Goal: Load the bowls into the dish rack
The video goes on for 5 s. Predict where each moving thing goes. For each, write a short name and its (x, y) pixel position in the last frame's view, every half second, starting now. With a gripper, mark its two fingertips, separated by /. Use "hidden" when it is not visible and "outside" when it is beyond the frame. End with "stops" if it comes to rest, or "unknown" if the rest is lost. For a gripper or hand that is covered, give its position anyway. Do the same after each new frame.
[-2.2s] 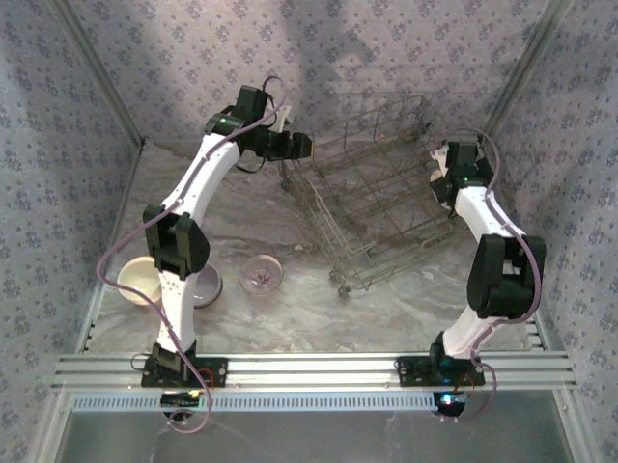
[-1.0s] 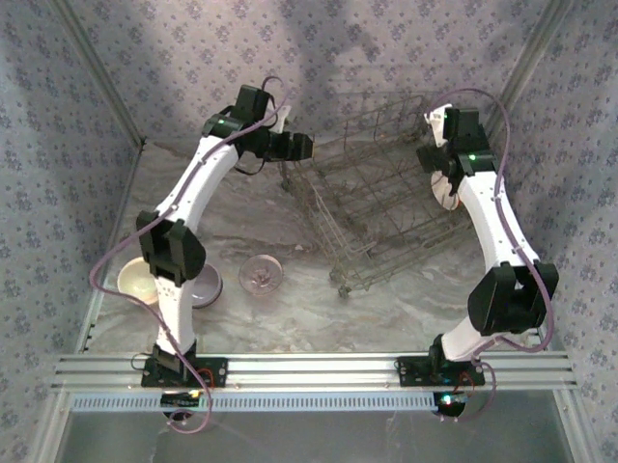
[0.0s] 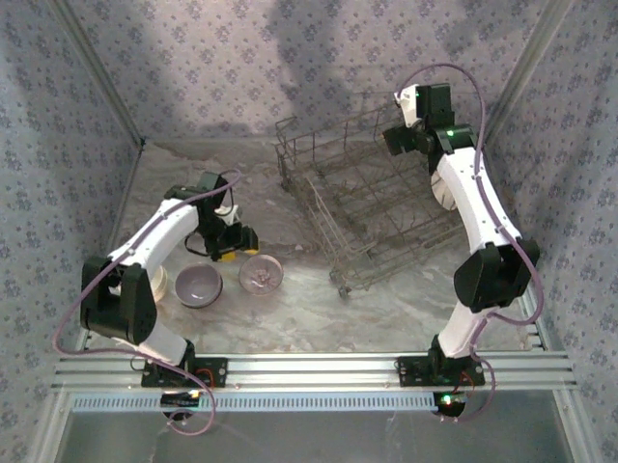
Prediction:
clear pink glass bowl: (261, 275) (263, 275) (269, 272) (274, 247) (278, 193) (281, 139) (301, 126) (316, 127) (320, 129) hidden hidden
robot's left gripper: (235, 258)/(254, 252) (239, 274)/(258, 271) (250, 275)/(257, 274) (257, 264)/(259, 264) (243, 232)/(245, 232) (246, 133)/(248, 133) (288, 120)/(290, 120) (294, 122)/(296, 122) (302, 125)/(304, 125) (300, 127)/(302, 127) (292, 121)/(315, 125)
robot's right gripper: (395, 136)/(431, 121) (394, 137)/(430, 121) (395, 137)/(431, 121) (395, 137)/(431, 121) (394, 136)/(429, 120) (350, 112)/(382, 95) (316, 137)/(339, 120) (329, 121)/(347, 114) (333, 117)/(340, 114) (334, 121)/(338, 119) (377, 122)/(381, 121)

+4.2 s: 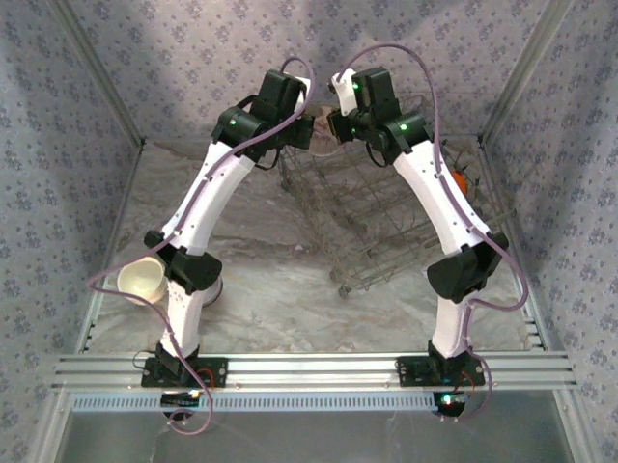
clear pink glass bowl: (323, 131) hidden hidden hidden hidden hidden (444, 182) (447, 178) (451, 178) (450, 177) (445, 172)
robot's left gripper: (300, 126)/(302, 127) (297, 124)/(313, 127) (274, 122)/(298, 125) (257, 151)/(279, 149) (249, 157)/(270, 154) (247, 160)/(268, 157) stops
robot's right gripper: (333, 119)/(339, 117) (336, 124)/(340, 122) (431, 128)/(435, 127) (468, 144)/(471, 143) (458, 161)/(461, 159) (451, 169)/(453, 166) (449, 172)/(451, 169) (449, 170)/(451, 168) (459, 166)/(461, 163) (455, 164)/(457, 161) (450, 157)/(451, 154)

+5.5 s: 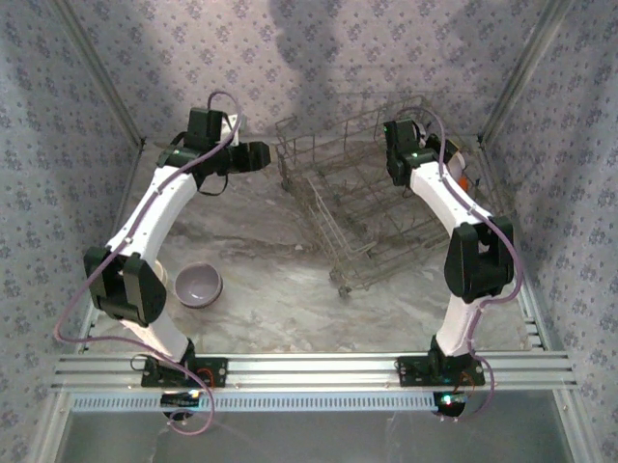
clear pink glass bowl: (450, 169) (451, 170) (449, 174) (448, 176) (449, 176) (450, 176) (450, 177) (452, 179) (453, 181) (456, 183) (460, 186)
wire dish rack: (388, 193) (388, 193) (388, 193) (388, 193) (388, 193) (388, 193) (389, 194) (391, 195) (394, 197) (396, 199) (400, 200)
orange bowl with white interior: (449, 189) (449, 189) (449, 189) (449, 189) (449, 189) (449, 189) (450, 190) (454, 192) (457, 194) (461, 197) (464, 199)
robot's left gripper: (248, 159)/(267, 156) (249, 151)/(269, 148) (246, 149)/(264, 145) (248, 154)/(266, 150) (248, 157)/(266, 152) (249, 159)/(266, 154) (249, 160)/(266, 155) (248, 159)/(266, 155) (251, 160)/(268, 155) (256, 163)/(273, 159) (268, 166)/(285, 163)
robot's right gripper: (454, 153)/(456, 150) (454, 154)/(456, 151) (449, 160)/(451, 157) (451, 163)/(452, 160) (452, 161)/(453, 158) (452, 161)/(453, 158) (452, 161)/(453, 158) (453, 167)/(455, 164) (453, 168)/(454, 165) (457, 170)/(458, 166) (463, 171)/(464, 168)

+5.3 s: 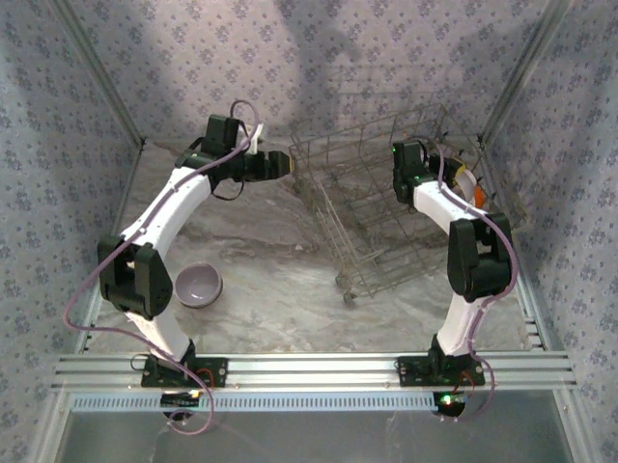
clear pink glass bowl: (462, 186) (461, 187) (462, 195) (462, 200) (459, 192) (458, 182) (455, 177) (452, 175) stops
wire dish rack: (401, 201) (401, 201) (400, 198) (398, 195) (392, 192) stops
orange bowl with white interior: (465, 200) (465, 200) (463, 194) (460, 189) (453, 185) stops
robot's right gripper: (463, 172)/(464, 168) (462, 174)/(463, 171) (468, 187)/(469, 183) (466, 189)/(467, 185) (462, 180)/(463, 177) (459, 167)/(460, 163) (455, 161)/(456, 158) (452, 159)/(453, 156) (449, 159)/(450, 156) stops

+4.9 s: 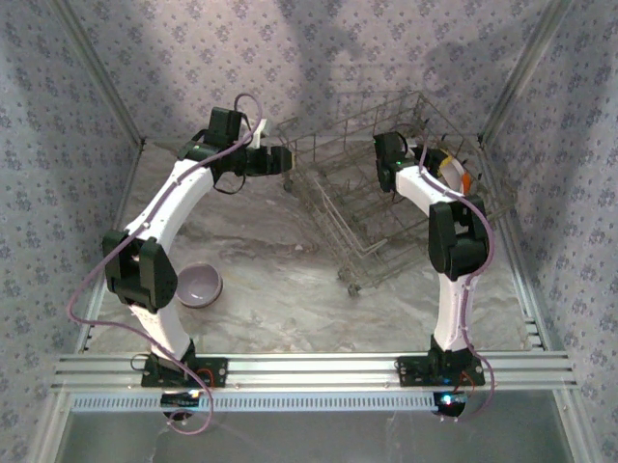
clear pink glass bowl: (449, 176) (448, 177) (447, 178) (445, 180) (442, 183) (439, 189) (438, 191) (436, 193) (436, 193) (436, 193) hidden
robot's left gripper: (275, 166)/(292, 163) (275, 166)/(292, 163) (275, 166)/(292, 163) (275, 166)/(292, 163) (275, 166)/(292, 163) (275, 167)/(292, 164) (277, 160)/(294, 157) (275, 160)/(293, 155) (250, 171)/(270, 162) (194, 249)/(214, 231) (194, 273)/(210, 253)
robot's right gripper: (447, 163)/(448, 160) (447, 164)/(448, 161) (446, 166)/(447, 163) (442, 168)/(443, 164) (436, 177)/(440, 167) (438, 177)/(443, 166) (440, 178)/(450, 162) (430, 178)/(447, 160) (403, 159)/(426, 145) (359, 149)/(380, 138) (349, 158)/(369, 147)

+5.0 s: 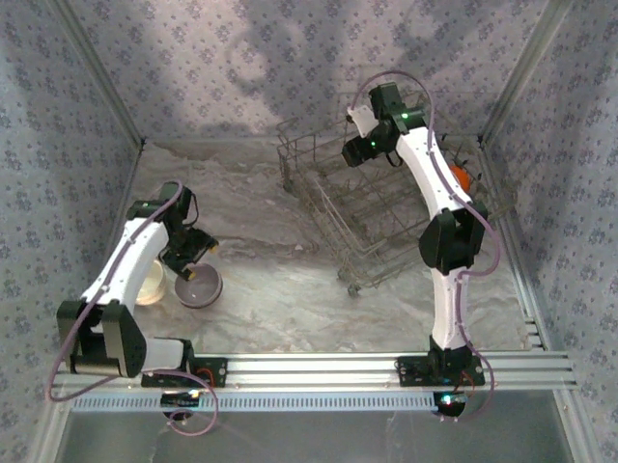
purple bowl: (198, 285) (198, 285) (195, 280) (192, 276) (195, 260) (218, 195) (242, 130) (259, 91) (267, 93) (272, 94) (275, 94)
robot's left gripper: (194, 273)/(210, 253) (200, 274)/(211, 262) (203, 272)/(210, 266) (205, 271)/(208, 269) (210, 258)/(211, 258) (211, 212)/(211, 212) (234, 97)/(235, 96) (272, 71)/(272, 70) (277, 73)/(278, 72) (285, 76)/(285, 75) (287, 74)/(288, 74)
robot's right gripper: (349, 158)/(368, 147) (344, 161)/(363, 150) (344, 162)/(363, 152) (344, 163)/(363, 153) (345, 164)/(364, 154) (353, 156)/(373, 148) (343, 122)/(365, 114) (303, 110)/(321, 104) (281, 114)/(297, 107) (284, 100)/(300, 98) (295, 92)/(300, 92)

